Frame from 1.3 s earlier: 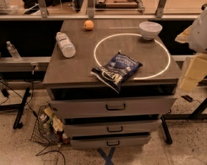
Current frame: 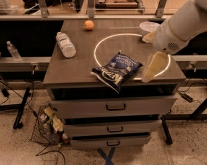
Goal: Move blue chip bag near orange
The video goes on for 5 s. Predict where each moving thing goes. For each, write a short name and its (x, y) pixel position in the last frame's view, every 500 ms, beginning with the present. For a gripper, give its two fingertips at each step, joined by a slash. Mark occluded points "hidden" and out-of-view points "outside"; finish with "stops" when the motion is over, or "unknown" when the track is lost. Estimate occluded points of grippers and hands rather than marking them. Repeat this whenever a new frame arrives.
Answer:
blue chip bag: (117, 70) (117, 70) (115, 70) (113, 69) (118, 58) (124, 49) (121, 44) (112, 33) (101, 24) (93, 17) (94, 16)
robot gripper: (144, 80)/(142, 39) (134, 81)/(133, 45) (127, 78)/(126, 52) (123, 73)/(122, 58) (129, 59)/(130, 45) (134, 46)/(136, 33) (132, 42)/(134, 29) (123, 31)/(125, 19) (112, 21)/(113, 10) (103, 15)/(105, 4) (104, 15)/(106, 5)

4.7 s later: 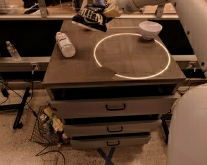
blue chip bag: (93, 16) (95, 16) (101, 18) (106, 20) (106, 22) (106, 24) (107, 26) (107, 26) (108, 26) stops
orange: hidden (89, 25) (89, 25) (89, 25) (89, 25) (89, 25) (89, 25) (88, 25) (86, 24) (80, 23) (78, 23)
robot gripper: (103, 15)/(105, 4) (104, 15)/(106, 5) (109, 16)/(110, 8) (113, 19)/(114, 11) (112, 22)/(114, 14) (112, 24)/(114, 16) (114, 26)/(115, 18) (111, 29)/(115, 18) (108, 35)/(118, 14) (110, 30)/(123, 5) (115, 17)/(128, 1)

